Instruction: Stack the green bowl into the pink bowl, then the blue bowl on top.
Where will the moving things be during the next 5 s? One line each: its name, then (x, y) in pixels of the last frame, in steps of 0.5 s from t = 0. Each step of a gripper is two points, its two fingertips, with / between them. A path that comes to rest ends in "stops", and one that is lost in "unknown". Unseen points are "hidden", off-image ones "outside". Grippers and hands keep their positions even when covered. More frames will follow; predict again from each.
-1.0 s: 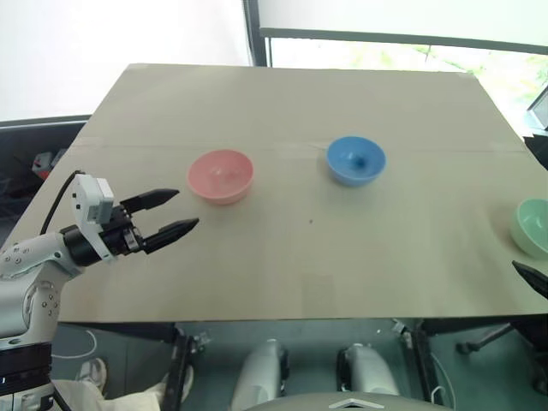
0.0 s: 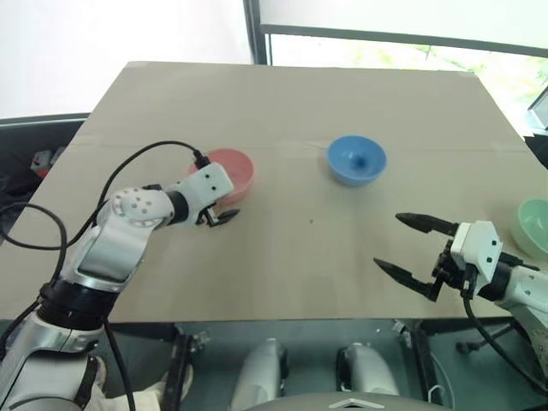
pink bowl: (221, 176) (224, 175) (330, 212) (340, 216) (340, 216) (340, 216) (340, 216) (343, 217) (337, 215) (337, 216) (339, 219)
green bowl: (543, 229) (543, 229) (543, 229) hidden (545, 225) (430, 176) (346, 210) (346, 213) (338, 210) (338, 210) hidden
blue bowl: (356, 160) (356, 160) (356, 160) (356, 160) (356, 160) (356, 160) (356, 160) (353, 159) (355, 154) (359, 163) (347, 201)
left gripper: (222, 185)/(240, 210) (233, 192)/(243, 202) (325, 235)/(325, 247) (313, 192)/(316, 224) (299, 185)/(304, 220) (278, 180)/(289, 208) (265, 185)/(276, 211) (258, 191)/(272, 216) (253, 196)/(268, 221) stops
right gripper: (396, 216)/(373, 259) (388, 218)/(366, 261) (408, 222)/(378, 259) (527, 214)/(488, 219) (532, 220)/(516, 223) (412, 195)/(396, 200) (341, 215)/(331, 234) (370, 147)/(363, 169) (363, 168)/(364, 181) (367, 171)/(357, 185) (377, 167)/(360, 203)

